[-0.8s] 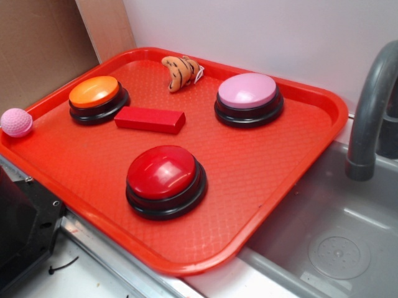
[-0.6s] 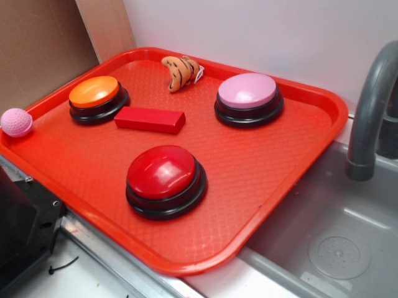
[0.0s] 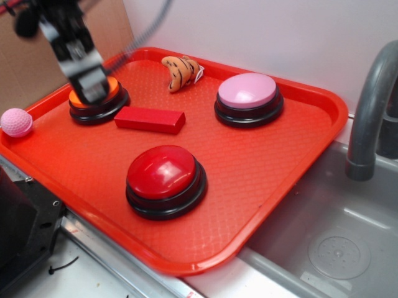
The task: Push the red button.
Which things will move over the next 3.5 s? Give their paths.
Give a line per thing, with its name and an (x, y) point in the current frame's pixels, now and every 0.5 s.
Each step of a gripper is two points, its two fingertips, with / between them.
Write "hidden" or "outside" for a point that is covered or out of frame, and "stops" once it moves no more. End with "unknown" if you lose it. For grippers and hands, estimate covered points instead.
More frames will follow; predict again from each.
robot's right gripper: (82, 65)/(97, 91) (146, 143)/(149, 180) (156, 152)/(156, 189) (168, 157)/(170, 195) (152, 141)/(156, 179) (127, 98)/(132, 136) (101, 63)/(106, 101) (89, 54)/(95, 91)

